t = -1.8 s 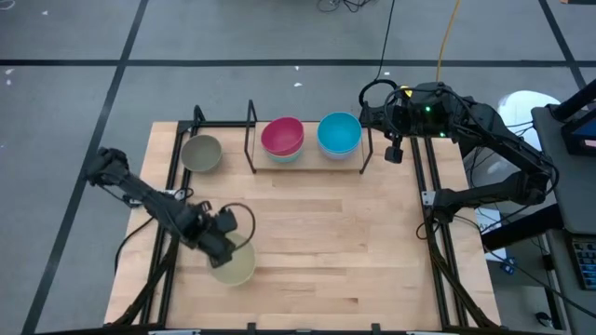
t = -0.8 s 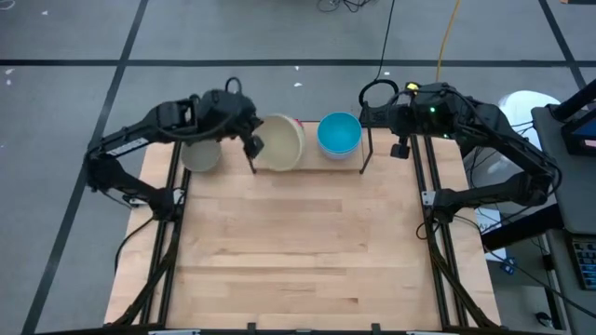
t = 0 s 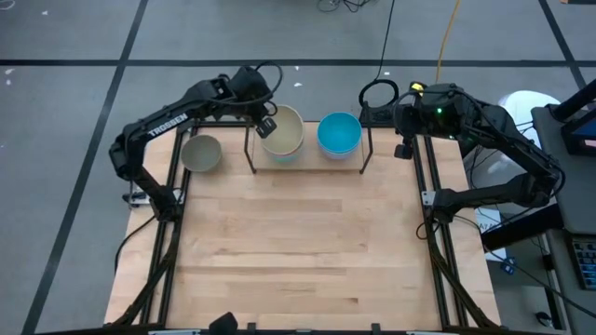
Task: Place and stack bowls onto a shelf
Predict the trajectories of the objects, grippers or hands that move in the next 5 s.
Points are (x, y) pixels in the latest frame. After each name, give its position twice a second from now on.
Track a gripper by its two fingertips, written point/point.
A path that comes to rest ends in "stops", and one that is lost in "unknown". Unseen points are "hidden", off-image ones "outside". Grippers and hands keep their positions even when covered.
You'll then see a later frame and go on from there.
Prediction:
robot's left gripper: (268, 112)/(268, 112) (262, 115)/(262, 115) (265, 117)/(265, 117) (265, 115)/(268, 118) (247, 104)/(251, 107) (212, 129)/(216, 130) (206, 139)/(208, 139) (202, 153)/(204, 154) (205, 148)/(208, 149) (203, 147)/(209, 149) (199, 158)/(205, 159)
robot's right gripper: (382, 118)/(382, 118) (382, 118)/(382, 118) (382, 118)/(382, 118) (382, 118)/(382, 118) (378, 117)/(378, 117) (358, 115)/(358, 115) stops

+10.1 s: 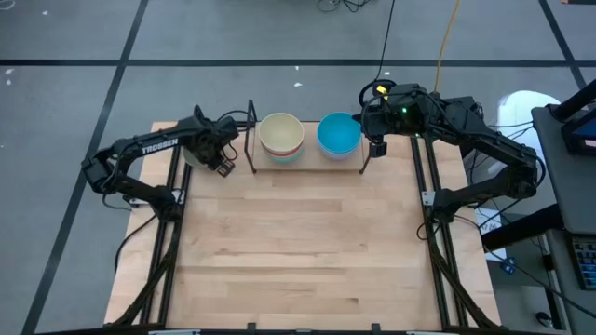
robot's left gripper: (210, 162)/(214, 165) (210, 162)/(214, 165) (211, 164)/(214, 168) (205, 163)/(209, 167) (206, 163)/(207, 163) (209, 169)/(210, 169) (219, 181)/(220, 181) (221, 175)/(227, 179) (216, 160)/(220, 166) (212, 155)/(216, 160) (210, 155)/(215, 160)

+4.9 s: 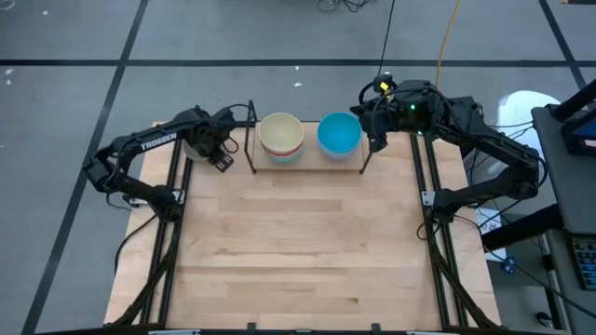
grey bowl: (203, 143) (203, 143) (203, 143) (204, 140) (205, 140) (204, 140) (202, 140) (198, 142) (194, 132) (196, 105) (221, 88)
robot's left gripper: (210, 155)/(215, 160) (211, 156)/(215, 160) (214, 154)/(218, 159) (209, 160)/(213, 164) (212, 151)/(216, 157) (209, 151)/(213, 157) (207, 159)/(210, 165) (204, 160)/(205, 162) (210, 150)/(210, 150) (210, 111)/(210, 112) (227, 93)/(227, 93)
robot's right gripper: (352, 108)/(352, 108) (354, 107)/(354, 107) (357, 106)/(357, 106) (357, 106)/(357, 106) (356, 104)/(356, 104) (356, 102)/(356, 102) (356, 102)/(356, 102) (355, 99)/(355, 99) (355, 98)/(355, 98) (356, 97)/(356, 97) (378, 85)/(378, 85)

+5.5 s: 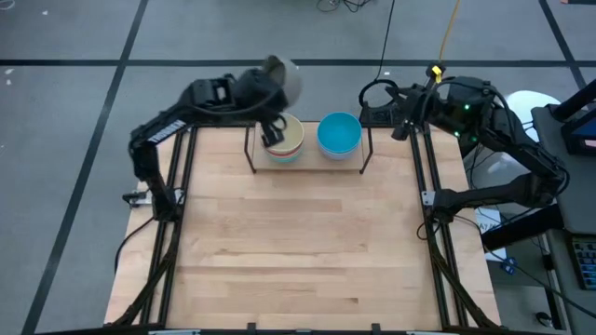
grey bowl: (278, 82) (313, 102) (328, 112) (332, 127) (337, 135) stops
robot's left gripper: (281, 108)/(281, 109) (318, 123)/(318, 124) (326, 132)/(326, 133) (326, 146)/(326, 147) (331, 143)/(331, 146) (323, 118)/(324, 122) (269, 91)/(271, 95) (237, 95)/(237, 95) (230, 88)/(230, 88) (226, 84)/(226, 84) (226, 84)/(226, 85)
robot's right gripper: (387, 88)/(387, 88) (387, 93)/(387, 93) (387, 95)/(387, 95) (387, 95)/(387, 95) (388, 98)/(388, 98) (383, 105)/(383, 105) (358, 123)/(358, 123) (348, 126)/(348, 126) (348, 127)/(348, 127) (340, 134)/(340, 134) (335, 136)/(335, 136)

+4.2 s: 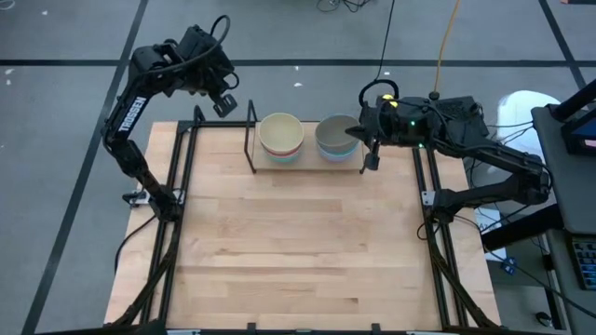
robot's left gripper: (228, 86)/(228, 86) (226, 84)/(226, 84) (226, 84)/(226, 84) (226, 84)/(226, 85) (226, 84)/(226, 84) (226, 84)/(226, 84) (226, 84)/(226, 84) (226, 84)/(226, 84) (226, 84)/(226, 84) (226, 84)/(226, 84) (213, 79)/(213, 79)
robot's right gripper: (346, 130)/(346, 130) (335, 134)/(335, 134) (333, 143)/(333, 143) (335, 146)/(335, 146) (334, 148)/(334, 148) (337, 143)/(337, 143) (333, 145)/(333, 145) (331, 150)/(331, 150) (337, 143)/(337, 143) (337, 146)/(337, 146) (353, 133)/(353, 133)

